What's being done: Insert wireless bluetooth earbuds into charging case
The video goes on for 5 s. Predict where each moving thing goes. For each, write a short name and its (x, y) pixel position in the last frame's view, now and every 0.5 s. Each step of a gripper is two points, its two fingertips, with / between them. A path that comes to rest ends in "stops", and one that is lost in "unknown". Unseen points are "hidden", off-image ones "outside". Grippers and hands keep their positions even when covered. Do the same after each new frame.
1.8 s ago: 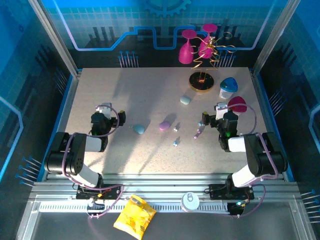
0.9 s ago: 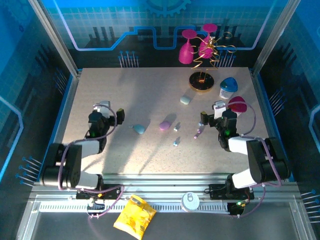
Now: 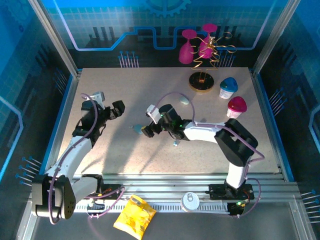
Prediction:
light blue charging case: (139, 129) (139, 129) (139, 129) (148, 121) (157, 114) (162, 117) (161, 122) (160, 125) stops
robot's left gripper: (106, 105)/(121, 101) (105, 108)/(120, 103) (105, 108)/(120, 103) (107, 108)/(122, 105) (132, 102)/(142, 109) (156, 116)/(157, 134) (159, 121)/(159, 135) (159, 122)/(159, 134) (160, 124)/(159, 132) stops
robot's right gripper: (144, 126)/(155, 115) (138, 133)/(147, 122) (138, 132)/(144, 126) (141, 132)/(145, 128) (159, 116)/(162, 112) (163, 121)/(165, 117) (161, 127)/(161, 122) (161, 130)/(162, 125) (161, 131)/(162, 126) (160, 132)/(162, 122) (162, 127)/(164, 116)

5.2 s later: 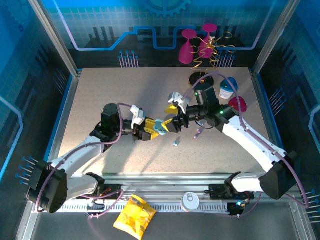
light blue charging case: (161, 127) (161, 126) (161, 124) (162, 121) (161, 121) (161, 121) (161, 120) (161, 119) (159, 116) (158, 116) (155, 116)
robot's left gripper: (160, 126)/(159, 132) (160, 126)/(159, 132) (160, 124)/(159, 132) (160, 119)/(160, 135) (160, 120)/(160, 131) (160, 121)/(161, 128) (161, 122)/(161, 128) (160, 120)/(160, 126) (158, 116)/(159, 123) (157, 116)/(158, 122) (155, 116)/(155, 123)
robot's right gripper: (162, 123)/(166, 112) (164, 121)/(165, 116) (164, 118)/(164, 117) (165, 115)/(165, 115) (164, 115)/(165, 115) (164, 115)/(164, 115) (162, 118)/(166, 110) (169, 116)/(174, 105) (187, 103)/(197, 98) (187, 121)/(199, 120) (176, 138)/(184, 137)

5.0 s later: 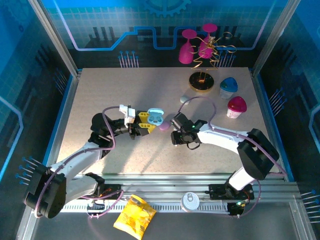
light blue earbud: (175, 144) hidden hidden hidden hidden (182, 136) (180, 130) (178, 122) (171, 117) (164, 115) (162, 116)
robot's right gripper: (176, 138)/(184, 137) (174, 140)/(179, 140) (174, 141)/(176, 141) (174, 141)/(176, 141) (178, 139)/(179, 139) (182, 136)/(183, 136) (180, 130)/(181, 131) (178, 119)/(178, 120) (173, 113)/(174, 113) (165, 113)/(165, 113) (162, 113)/(163, 113)

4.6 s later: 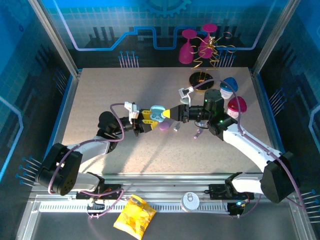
light blue charging case: (158, 113) (157, 113) (157, 113) (156, 112) (155, 111) (154, 109) stops
light blue earbud: (163, 115) (162, 116) (160, 116) (160, 116) (158, 114) (157, 112) stops
robot's left gripper: (157, 114)/(158, 120) (157, 114)/(158, 120) (156, 113)/(157, 119) (156, 113)/(157, 119) (155, 112)/(156, 118) (152, 110)/(154, 116) stops
robot's right gripper: (164, 112)/(164, 112) (162, 113)/(162, 113) (161, 113)/(162, 113) (161, 113)/(163, 112) (163, 115)/(167, 113) (188, 112)/(196, 112) (199, 120)/(207, 118) (199, 123)/(203, 121) (198, 124)/(202, 123) (199, 124)/(201, 123) (193, 122)/(195, 122)

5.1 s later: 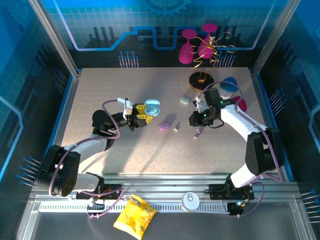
light blue earbud: hidden hidden (175, 118) (165, 114) (153, 107) (151, 108) stops
robot's right gripper: (191, 123)/(192, 123) (181, 120)/(182, 121) (177, 115)/(178, 116) (166, 112)/(167, 113) (155, 106)/(156, 106) (151, 108)/(153, 108) (151, 107)/(152, 107) (151, 106)/(152, 106) (152, 105)/(153, 105) (151, 106)/(154, 106) (151, 106)/(157, 105)

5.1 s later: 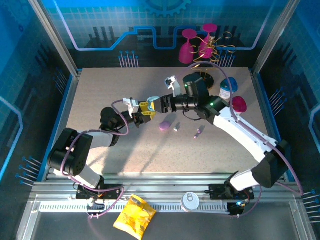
light blue charging case: (154, 104) (154, 105) (154, 106) (153, 107) (154, 105) (160, 102) (159, 102) (160, 105) stops
robot's left gripper: (154, 104)/(156, 110) (153, 105)/(155, 111) (153, 106)/(155, 111) (152, 105)/(155, 110) (152, 103)/(154, 109) (147, 99)/(155, 116) (138, 106)/(150, 120) (138, 108)/(149, 122) (137, 107)/(149, 121) (137, 105)/(149, 118) (137, 105)/(149, 118)
robot's right gripper: (152, 104)/(159, 102) (149, 91)/(156, 89) (157, 106)/(165, 104) (154, 106)/(161, 109) (154, 104)/(155, 106) (162, 101)/(163, 103) (161, 99)/(164, 100) (156, 103)/(163, 104) (165, 104)/(179, 102) (159, 123)/(174, 120) (159, 125)/(172, 122)

